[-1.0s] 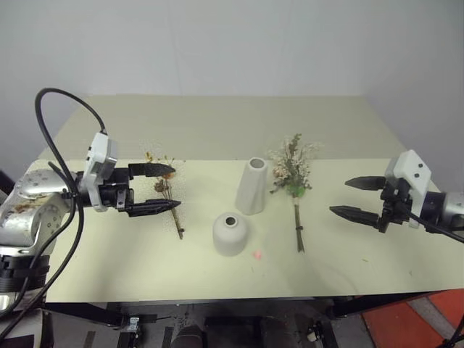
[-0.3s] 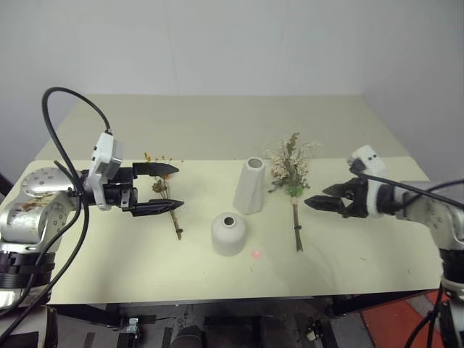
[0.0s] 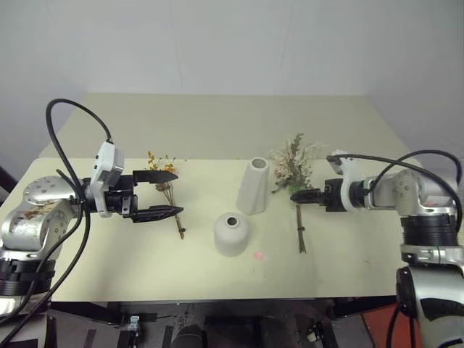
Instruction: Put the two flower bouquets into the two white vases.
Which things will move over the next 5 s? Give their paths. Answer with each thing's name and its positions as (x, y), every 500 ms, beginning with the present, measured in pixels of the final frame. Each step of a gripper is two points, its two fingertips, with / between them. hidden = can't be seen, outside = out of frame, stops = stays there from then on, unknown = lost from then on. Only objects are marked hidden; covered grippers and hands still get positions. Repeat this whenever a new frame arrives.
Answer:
white and pink flower bouquet: (294, 181) (294, 181) (307, 159) (317, 56) (293, 35) (278, 48) (263, 67) (255, 103) (254, 111) (257, 111) (260, 111)
left gripper: (178, 177)/(183, 209) (175, 175)/(181, 209) (174, 175)/(181, 208) (181, 174)/(186, 207) (189, 175)/(192, 208) (190, 174)/(193, 207) (191, 173)/(194, 206) (181, 166)/(188, 197) (167, 172)/(177, 194) (160, 184)/(167, 197) (152, 196)/(157, 201)
right gripper: (294, 195)/(290, 199) (286, 199)/(284, 202) (304, 185)/(302, 187) (302, 107)/(300, 110) (278, 80)/(275, 82) (265, 96)/(261, 99) (255, 118)/(252, 120) (269, 141)/(253, 155) (287, 156)/(268, 178) (300, 165)/(286, 192) (312, 173)/(304, 207)

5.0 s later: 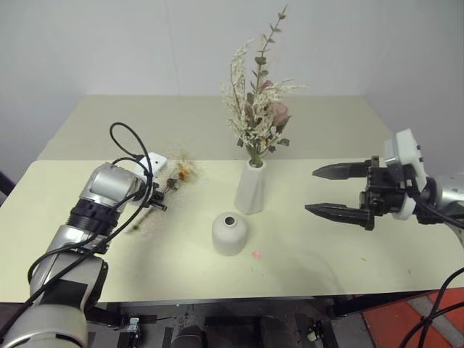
yellow and orange flower bouquet: (167, 189) (186, 167) (214, 141) (241, 116) (249, 118) (254, 122) (258, 137) (262, 151) (263, 161) stops
left gripper: (152, 196)/(157, 201) (175, 186)/(178, 190) (208, 172)/(210, 176) (241, 159)/(242, 162) (248, 161)/(249, 164) (252, 163)/(253, 167) (245, 170)/(247, 178) (238, 178)/(241, 189) (213, 185)/(217, 204) (168, 188)/(173, 214) (152, 189)/(157, 218)
right gripper: (312, 173)/(304, 207) (310, 182)/(305, 214) (306, 192)/(303, 224) (302, 203)/(302, 233) (305, 203)/(303, 233) (306, 203)/(303, 233) (306, 203)/(303, 234) (306, 204)/(303, 234) (308, 205)/(304, 234) (317, 205)/(311, 232) (322, 203)/(315, 229)

